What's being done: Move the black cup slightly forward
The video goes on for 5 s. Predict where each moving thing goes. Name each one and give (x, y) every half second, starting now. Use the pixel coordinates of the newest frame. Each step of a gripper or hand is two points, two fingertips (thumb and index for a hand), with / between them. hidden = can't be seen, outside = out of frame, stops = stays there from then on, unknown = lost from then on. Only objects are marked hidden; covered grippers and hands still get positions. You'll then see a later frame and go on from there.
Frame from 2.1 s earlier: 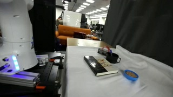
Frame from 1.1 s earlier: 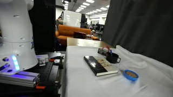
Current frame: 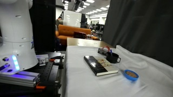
hand: outside outside outside (32, 18)/(40, 23) (30, 19)/(38, 23) (28, 19)/(35, 23) outside (35, 20)/(43, 25) (38, 20)/(46, 25) outside outside
gripper: (82, 9)/(76, 11) (82, 15)/(77, 16) (82, 15)/(77, 16) (86, 22)/(80, 22) (94, 37)/(88, 35) (94, 37)/(88, 35) (94, 37)/(88, 36) (97, 41)/(91, 39) (102, 44)/(95, 43) (102, 45)/(96, 43) (104, 46)/(97, 45)

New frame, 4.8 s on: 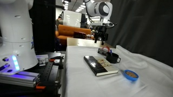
hand: outside (35, 19)/(42, 24) (34, 18)/(42, 22) outside (31, 18)/(39, 22) (36, 19)/(44, 24) (34, 18)/(42, 22) (33, 16)/(42, 20) (35, 15)/(43, 20) (35, 15)/(43, 20) (36, 15)/(44, 20)
gripper: (102, 45)/(96, 43) (109, 51)/(101, 49) (112, 54)/(104, 52) (112, 54)/(104, 52) (113, 52)/(106, 50) (115, 55)/(107, 53) (117, 58)/(109, 56) (117, 58)/(110, 56) (120, 57)/(112, 55) (119, 57)/(112, 55) (123, 56)/(115, 54)

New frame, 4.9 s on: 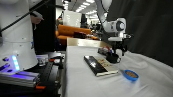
hand: (36, 15)/(44, 20) (35, 16)/(42, 21) (33, 17)/(41, 22) (32, 18)/(39, 23) (31, 18)/(38, 23) (30, 19)/(37, 23) (30, 19)/(36, 23) (30, 19)/(37, 23) (30, 19)/(37, 23) (31, 17)/(38, 21) (32, 16)/(39, 20)
gripper: (123, 56)/(115, 54) (123, 56)/(115, 54) (123, 56)/(115, 55) (122, 57)/(114, 56) (121, 58)/(113, 56) (121, 58)/(113, 56) (120, 58)/(114, 57) (118, 58)/(115, 58) (117, 58)/(116, 58) (117, 58)/(116, 58) (120, 57)/(119, 57)

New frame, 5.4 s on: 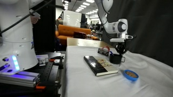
black cup: (116, 59) (117, 59) (117, 59) (118, 59) (120, 60) stops
blue marker: (113, 55) (113, 55) (114, 55) (115, 55) (117, 55) stops
hand: (33, 15)/(40, 18) (34, 14)/(41, 18) (35, 14)/(42, 18) (36, 14)/(43, 18) (36, 12)/(43, 16) (37, 12)/(43, 15) (35, 14)/(43, 18) (34, 15)/(42, 20) (33, 19)/(41, 24) (33, 20)/(41, 26) (33, 22)/(40, 27)
gripper: (121, 57)/(121, 57) (122, 58)/(121, 58) (122, 58)/(122, 58) (124, 59)/(123, 59) (126, 58)/(125, 58) (128, 57)/(127, 57) (128, 58)/(127, 58) (129, 59)/(126, 58) (129, 59)/(126, 58) (130, 60)/(122, 58) (130, 60)/(122, 58)

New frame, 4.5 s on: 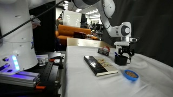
black cup: (121, 60) (121, 60) (121, 60) (121, 60) (121, 60) (121, 60) (123, 60) (125, 60) (126, 60) (125, 59) (124, 59)
blue marker: (118, 56) (118, 56) (118, 56) (118, 56) (118, 56) (118, 56) (119, 56) (121, 56) (121, 57) (120, 56) (120, 56)
hand: (33, 20)/(41, 26) (33, 22)/(40, 27) (32, 23)/(39, 27) (32, 23)/(39, 27) (33, 22)/(39, 27) (34, 20)/(41, 25) (37, 18)/(43, 23) (38, 18)/(45, 22) (37, 19)/(44, 24) (36, 21)/(43, 25) (36, 20)/(43, 25)
gripper: (130, 60)/(122, 58) (130, 60)/(122, 58) (130, 60)/(122, 58) (129, 60)/(122, 59) (127, 61)/(124, 60) (126, 60)/(126, 59) (128, 59)/(128, 59) (131, 59)/(131, 59) (132, 60)/(131, 60) (130, 59)/(130, 59) (130, 59)/(129, 59)

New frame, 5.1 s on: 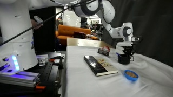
hand: (36, 20)/(43, 25) (36, 20)/(43, 25) (34, 19)/(41, 24) (35, 17)/(43, 21) (35, 14)/(43, 18) (30, 15)/(37, 19) outside outside outside outside outside
gripper: (130, 59)/(129, 59) (131, 60)/(128, 59) (131, 60)/(128, 59) (131, 60)/(127, 59) (136, 58)/(127, 57) (136, 55)/(127, 54) (137, 48)/(128, 47) (134, 37)/(125, 37) (126, 31)/(118, 32) (122, 29)/(114, 30) (119, 30)/(111, 31)

